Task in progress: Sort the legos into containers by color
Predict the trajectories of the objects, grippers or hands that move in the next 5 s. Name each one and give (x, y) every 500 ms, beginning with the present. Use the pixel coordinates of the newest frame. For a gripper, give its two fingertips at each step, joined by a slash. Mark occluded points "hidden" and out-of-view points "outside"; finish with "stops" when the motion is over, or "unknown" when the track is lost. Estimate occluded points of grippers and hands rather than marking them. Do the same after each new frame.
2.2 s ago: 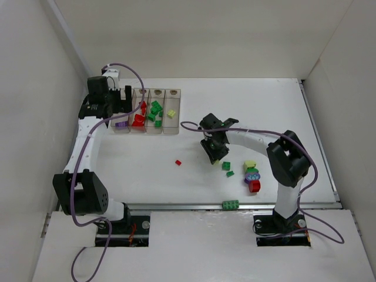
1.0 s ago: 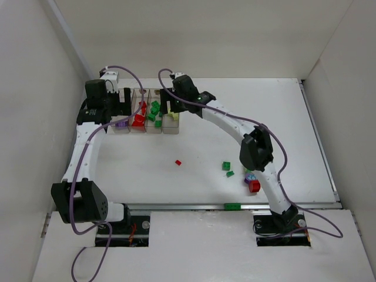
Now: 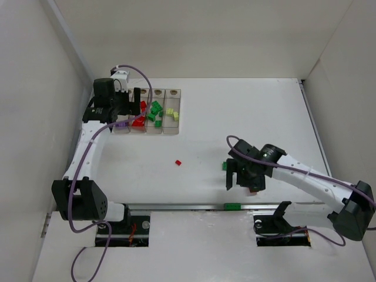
long green brick: (232, 206) (232, 206) (233, 206) (234, 207) (221, 187) hidden (200, 107) hidden hidden hidden (179, 109)
robot's left gripper: (117, 104)/(139, 106) (118, 104)/(141, 106) (120, 104)/(143, 107) (121, 103)/(143, 106) (122, 103)/(144, 107) (147, 101)/(161, 119) (179, 114)/(185, 138) (184, 105)/(196, 120) (184, 107)/(192, 115) (187, 109)/(189, 112) (184, 110)/(186, 112)
robot's right gripper: (228, 188)/(250, 191) (219, 197)/(240, 199) (223, 203)/(244, 206) (226, 207)/(243, 209) (217, 190)/(232, 192) (197, 118)/(212, 120) (185, 107)/(199, 109) (180, 107)/(194, 109) (180, 107)/(193, 109) (179, 106)/(191, 109) (176, 105)/(193, 109)

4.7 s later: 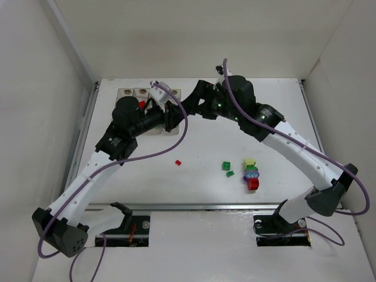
long green brick: hidden (179, 109) (161, 105) (155, 112) (157, 116) stops
small red brick: (178, 162) (178, 162) (178, 162) (178, 162) (178, 162) hidden hidden hidden hidden (195, 142) (196, 139)
robot's left gripper: (187, 110)/(189, 112) (179, 111)/(182, 113) (157, 105)/(160, 106) (152, 106)/(158, 109) (131, 95)/(146, 101) (107, 109)/(127, 111) (107, 112)/(126, 114) (110, 113)/(129, 115) stops
robot's right gripper: (178, 106)/(192, 109) (182, 101)/(198, 107) (219, 83)/(237, 91) (215, 91)/(235, 96) (186, 124)/(204, 116) (177, 163)/(184, 155) (177, 164)/(180, 159) (175, 166)/(181, 159) (180, 147)/(193, 140) (188, 145)/(197, 139) (192, 143)/(194, 141)

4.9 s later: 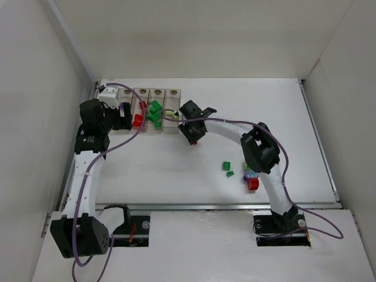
small red brick: (195, 143) (198, 120) (189, 101) (181, 106) (179, 111) (178, 113) (175, 113) (145, 110) hidden hidden (142, 116)
robot's left gripper: (112, 113)/(131, 116) (122, 111)/(142, 122) (164, 109)/(173, 133) (176, 100)/(184, 122) (178, 103)/(183, 118) (179, 107)/(181, 113) (175, 108)/(178, 113) (139, 110)/(143, 112) (130, 106)/(140, 110) (129, 100)/(146, 108) (127, 95)/(147, 103)
robot's right gripper: (191, 144)/(195, 140) (193, 136)/(194, 135) (187, 90)/(188, 90) (178, 102)/(179, 102) (176, 107)/(177, 107) (175, 110)/(176, 109) (176, 105)/(185, 105) (195, 98)/(209, 101) (201, 94)/(215, 97) (206, 96)/(222, 99) (224, 142)/(244, 143)

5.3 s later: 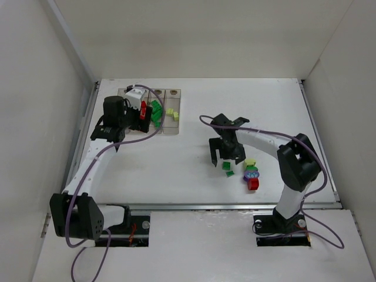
square green brick: (226, 166) (226, 166) (198, 125) hidden hidden hidden hidden (156, 112) (156, 115) hidden hidden
robot's left gripper: (130, 113)/(150, 121) (132, 116)/(151, 123) (148, 121)/(161, 136) (165, 104)/(173, 131) (168, 107)/(174, 125) (170, 112)/(173, 120) (158, 113)/(163, 118) (151, 106)/(156, 109) (145, 101)/(159, 110) (153, 102)/(167, 116) (155, 115)/(169, 130)
robot's right gripper: (217, 165)/(235, 163) (222, 166)/(229, 165) (196, 127)/(202, 126) (168, 113)/(172, 111) (163, 118)/(167, 116) (162, 118)/(168, 114) (196, 102)/(211, 107) (210, 98)/(227, 102) (217, 97)/(235, 101) (230, 151)/(249, 151) (219, 169)/(237, 165)

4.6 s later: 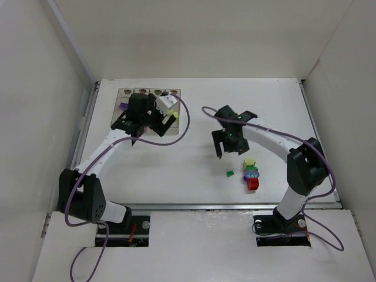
small green brick: (230, 173) (230, 173) (230, 173) (230, 173) hidden hidden hidden hidden (182, 118) (182, 114) (182, 113)
robot's left gripper: (156, 111)/(169, 125) (155, 116)/(169, 130) (156, 117)/(170, 131) (156, 117)/(169, 131) (161, 120)/(171, 140) (174, 105)/(184, 130) (182, 109)/(186, 121) (179, 108)/(186, 127) (181, 112)/(184, 122) (182, 111)/(185, 117) (180, 106)/(185, 119)
robot's right gripper: (221, 157)/(239, 154) (218, 168)/(237, 165) (223, 178)/(237, 175) (227, 176)/(233, 174) (208, 147)/(215, 146) (180, 115)/(184, 114) (177, 121)/(181, 120) (178, 122)/(182, 121) (181, 120)/(184, 119) stops

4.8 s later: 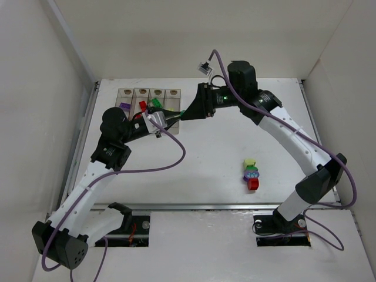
small green brick: (182, 113) hidden hidden hidden (159, 113) (153, 119) (154, 122) hidden hidden hidden hidden
multicolored brick stack: (251, 175) (251, 175) (251, 175) (251, 175) (251, 175) (251, 175) (251, 175) (250, 175) (244, 170) (220, 139) (199, 114)
robot's left gripper: (183, 112)/(184, 115) (181, 107)/(186, 120) (184, 114)/(186, 119) (179, 112)/(181, 116) (150, 109)/(153, 110) (147, 105)/(156, 110) (153, 99)/(163, 108) (160, 113)/(169, 123) (159, 113)/(168, 123) (168, 116)/(181, 135) (181, 118)/(191, 135)
robot's right gripper: (181, 118)/(183, 117) (180, 121)/(182, 120) (180, 121)/(182, 120) (180, 115)/(189, 115) (208, 103)/(225, 106) (225, 109)/(243, 113) (238, 152)/(258, 154) (240, 164)/(258, 163) (240, 163)/(250, 162) (214, 108)/(224, 111) (199, 88)/(206, 92)

